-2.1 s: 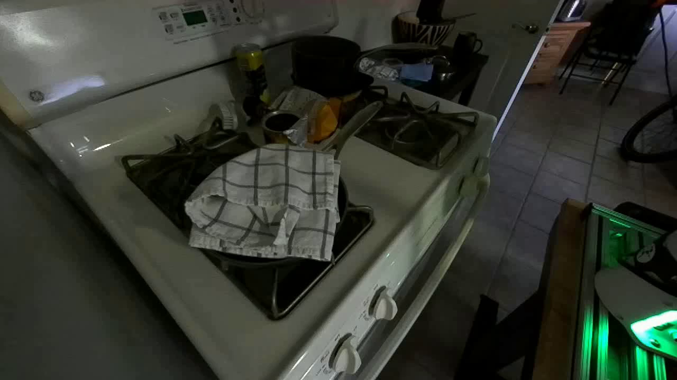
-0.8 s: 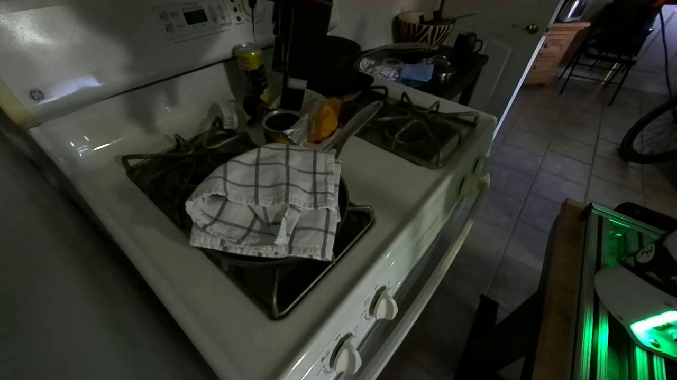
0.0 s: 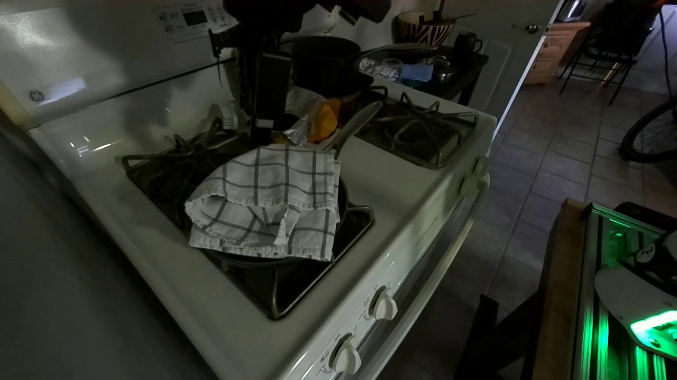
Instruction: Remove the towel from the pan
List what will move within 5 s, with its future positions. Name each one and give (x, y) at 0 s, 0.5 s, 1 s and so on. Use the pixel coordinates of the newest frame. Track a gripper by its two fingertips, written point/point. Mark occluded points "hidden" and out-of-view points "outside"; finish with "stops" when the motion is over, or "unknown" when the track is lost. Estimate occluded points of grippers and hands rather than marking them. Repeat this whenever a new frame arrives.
white checkered towel: (269, 204) (269, 204) (269, 204) (268, 203) (268, 201) (268, 187) (268, 188) (268, 199) stops
gripper: (249, 108)/(262, 142) (218, 144)/(237, 173) (224, 164)/(252, 190) (231, 174)/(248, 189) (237, 155)/(238, 155) (239, 94)/(240, 94) (249, 102)/(250, 102) (246, 143)/(249, 154) (309, 112)/(309, 124) (309, 153)/(300, 170) (301, 166)/(291, 180)

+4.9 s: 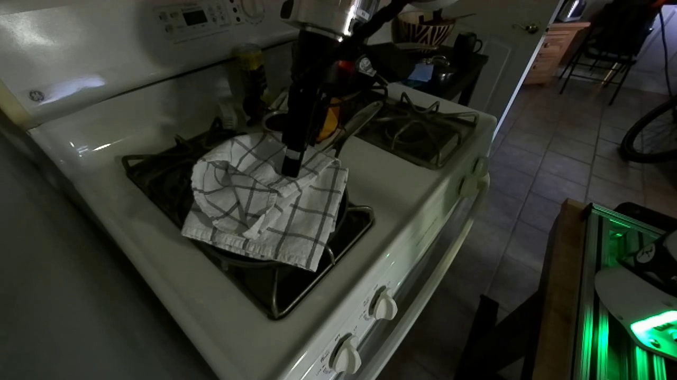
white checkered towel: (268, 199) (262, 199) (254, 196) (236, 184) (150, 110) (98, 125) (150, 153) (164, 146) (180, 144) (191, 149) (191, 149)
gripper: (304, 159)/(293, 175) (293, 175)/(288, 182) (281, 168)/(280, 169) (263, 154)/(261, 154) (171, 77)/(165, 75) (116, 100)/(109, 97) (164, 136)/(159, 135) (188, 131)/(184, 131) (208, 129)/(204, 130) (232, 120)/(214, 126) (248, 65)/(205, 76)

